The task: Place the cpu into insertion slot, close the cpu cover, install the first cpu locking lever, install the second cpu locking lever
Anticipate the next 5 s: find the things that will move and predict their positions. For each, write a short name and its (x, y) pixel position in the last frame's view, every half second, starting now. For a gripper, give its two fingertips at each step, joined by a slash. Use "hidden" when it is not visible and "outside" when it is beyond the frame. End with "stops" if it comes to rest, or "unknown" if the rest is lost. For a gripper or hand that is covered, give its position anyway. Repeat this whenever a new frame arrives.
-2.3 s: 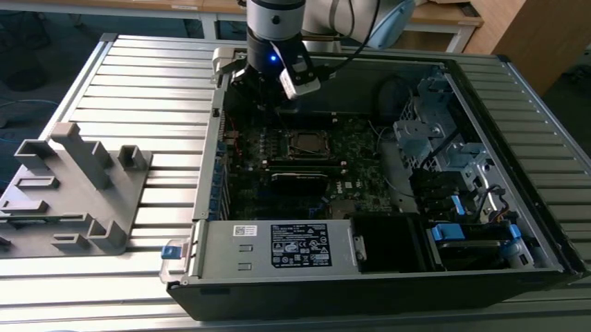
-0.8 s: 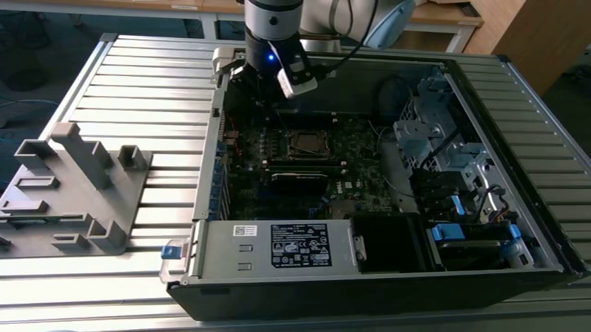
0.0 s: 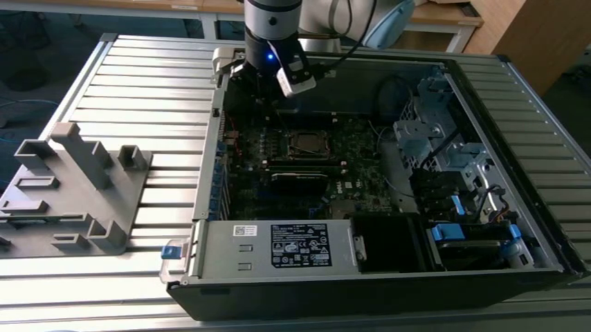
metal CPU locking lever: (281, 121) (281, 120) (281, 120) (283, 120) (288, 119) (292, 118) (297, 119) (304, 123) stops
gripper: (270, 115)/(270, 115) (270, 114)/(270, 114) (271, 114)/(270, 114) (274, 114)/(273, 114) (279, 113)/(278, 113) (286, 113)/(286, 113) (293, 113)/(292, 113) (293, 113)/(293, 113) (295, 113)/(295, 113) stops

